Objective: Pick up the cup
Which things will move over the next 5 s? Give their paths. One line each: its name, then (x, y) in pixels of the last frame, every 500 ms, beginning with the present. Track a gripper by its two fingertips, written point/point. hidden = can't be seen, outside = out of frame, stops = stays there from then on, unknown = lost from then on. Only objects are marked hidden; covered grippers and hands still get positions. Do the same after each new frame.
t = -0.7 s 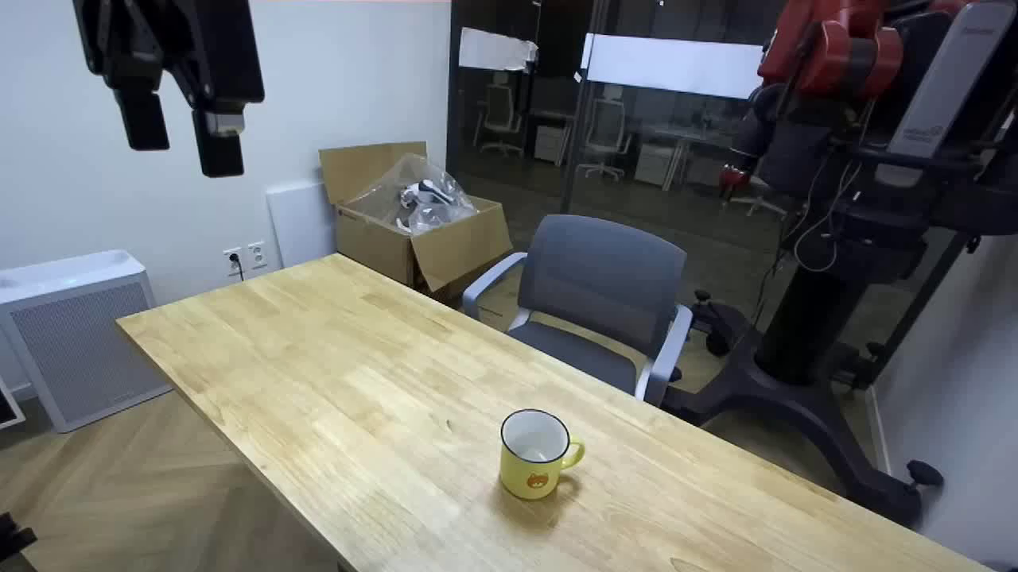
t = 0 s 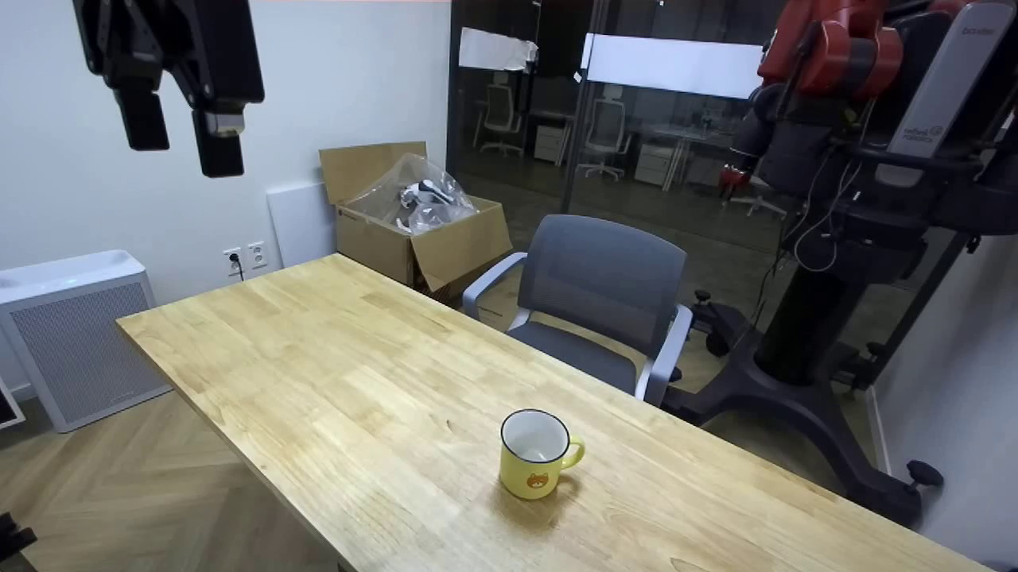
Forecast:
gripper: (221, 173)/(153, 150) (246, 169)/(178, 149) (424, 206)/(353, 197) (442, 305)/(375, 279) (472, 320)/(407, 291) (549, 372)/(488, 341) (555, 383)/(495, 355) (566, 409)/(510, 380) (544, 422)/(496, 390) (526, 425)/(485, 389) (524, 463)/(485, 421)

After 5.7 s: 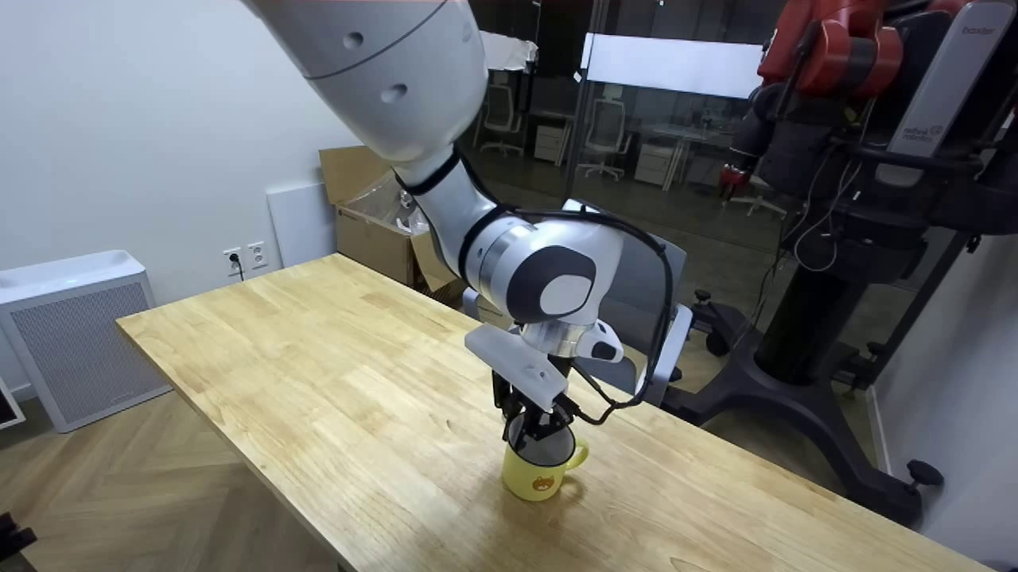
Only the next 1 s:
gripper: (520, 450)/(510, 440) (519, 451)/(510, 443) (552, 454)/(515, 426)

